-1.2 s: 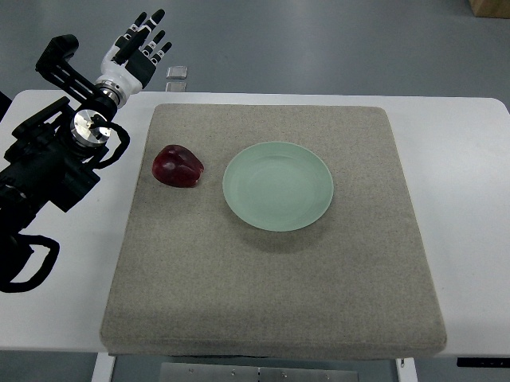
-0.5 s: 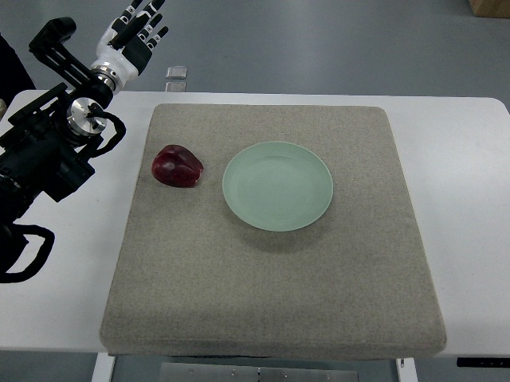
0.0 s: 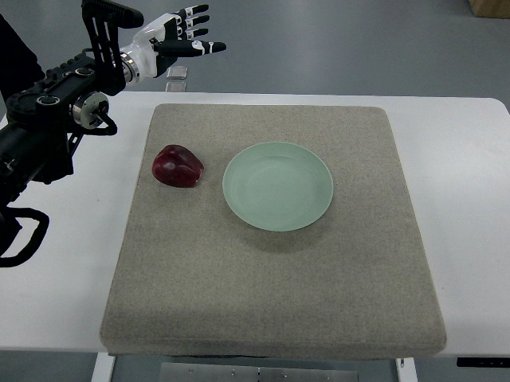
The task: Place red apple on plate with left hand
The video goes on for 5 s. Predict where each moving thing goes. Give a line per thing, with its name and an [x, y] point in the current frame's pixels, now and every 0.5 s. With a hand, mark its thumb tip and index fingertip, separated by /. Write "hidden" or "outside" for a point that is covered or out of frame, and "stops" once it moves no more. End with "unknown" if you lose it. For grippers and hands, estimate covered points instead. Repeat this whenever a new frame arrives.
dark red apple: [178, 166] [178, 166] [178, 166] [178, 166] [178, 166] [178, 166] [178, 166] [178, 166] [197, 156] [230, 137] [260, 154]
black and white robot hand: [224, 47]/[207, 7] [210, 105]/[225, 57] [191, 152]/[230, 102] [171, 173]/[216, 129] [165, 179]/[213, 139] [160, 184]/[210, 146] [161, 187]/[210, 149] [166, 187]/[206, 156] [186, 176]/[220, 149] [218, 159]/[254, 130] [246, 176]/[284, 149]

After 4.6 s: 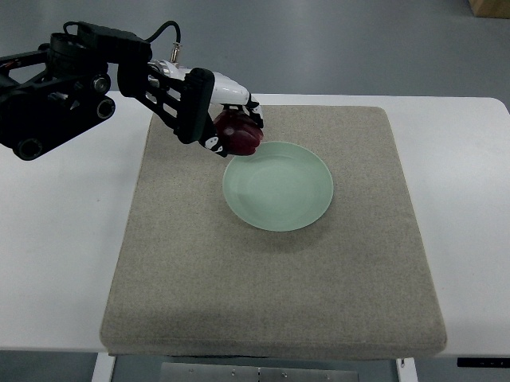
dark red apple: [237, 133] [266, 161] [266, 170] [267, 176] [269, 183] stops
black and white robot hand: [225, 155]/[262, 126] [253, 182]/[291, 156] [253, 191]/[291, 165] [251, 195]/[297, 160] [249, 195]/[300, 154] [223, 170]/[266, 127] [208, 126]/[230, 70] [217, 72]/[203, 26] [211, 30]/[176, 2] [193, 20]/[164, 10] [181, 14]/[160, 12]

